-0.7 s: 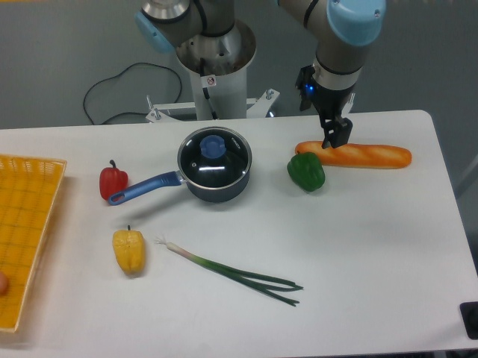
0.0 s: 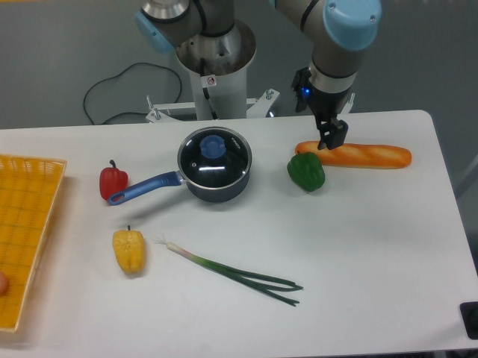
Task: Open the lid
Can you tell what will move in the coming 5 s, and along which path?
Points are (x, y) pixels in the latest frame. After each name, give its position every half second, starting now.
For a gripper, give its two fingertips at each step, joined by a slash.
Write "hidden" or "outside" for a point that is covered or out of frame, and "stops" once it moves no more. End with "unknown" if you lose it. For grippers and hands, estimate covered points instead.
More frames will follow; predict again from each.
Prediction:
gripper: (322, 146)/(301, 112) (312, 148)/(290, 115) (290, 161)/(265, 129) (258, 162)/(238, 129) (244, 162)/(226, 130) (237, 165)/(219, 134) (233, 164)/(215, 133) (230, 166)/(212, 136) (227, 167)/(210, 137) (227, 169)/(210, 138) (230, 171)/(212, 141)

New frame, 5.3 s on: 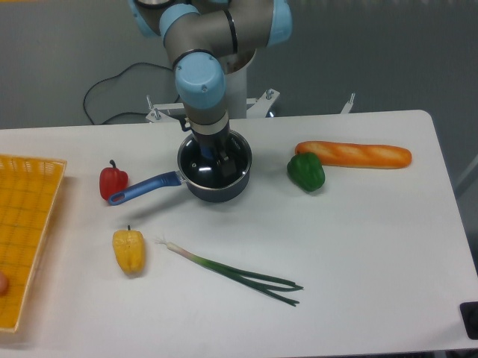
glass lid with blue knob: (214, 157) (214, 157) (214, 157) (214, 157) (215, 157) (216, 159) (217, 161) (220, 165) (231, 179) (249, 195) (265, 203)
gripper: (227, 169)/(210, 138) (217, 162)/(201, 131) (219, 163)/(205, 132) (219, 165)/(204, 133) (218, 163)/(206, 136) (218, 162)/(208, 141) (219, 163)/(210, 144) (223, 166)/(213, 147) (234, 181)/(223, 162) (251, 198)/(237, 180) (274, 203)/(259, 186)

